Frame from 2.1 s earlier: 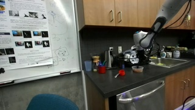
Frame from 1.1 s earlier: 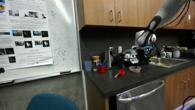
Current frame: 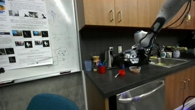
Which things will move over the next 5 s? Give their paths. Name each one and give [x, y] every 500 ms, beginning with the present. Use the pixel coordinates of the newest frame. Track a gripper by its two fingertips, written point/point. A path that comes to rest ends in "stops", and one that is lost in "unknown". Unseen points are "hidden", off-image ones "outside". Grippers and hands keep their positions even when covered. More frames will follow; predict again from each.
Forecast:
gripper: [142, 61]/[144, 62] [143, 60]/[144, 60] [143, 60]/[144, 60] [143, 61]/[144, 62] [142, 63]/[144, 64] [142, 66]/[143, 66] [142, 66]/[143, 66] [142, 64]/[143, 65] [141, 63]/[143, 64] stops

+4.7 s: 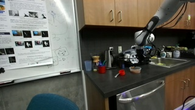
black spoon: [137, 64] [136, 63] [136, 62] [134, 62] [132, 62] [130, 62] [128, 62] [127, 63] [126, 63] stops
gripper: [140, 63]/[142, 63] [140, 63]/[142, 63] [139, 62]/[141, 62] [138, 62]/[139, 62] [135, 62]/[137, 62] [133, 62]/[134, 63] [131, 63]/[132, 63] [129, 63]/[131, 63] stops

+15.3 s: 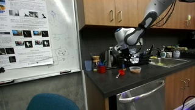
black spoon: [126, 64] [124, 64] [122, 65] [121, 66] [121, 66] [121, 66] [121, 66] [121, 65] [122, 65] stops
gripper: [128, 60]/[129, 61] [127, 60]/[128, 60] [125, 60]/[127, 61] [124, 61]/[125, 61] [124, 61]/[125, 61] [124, 61]/[125, 61] [124, 60]/[126, 61] stops

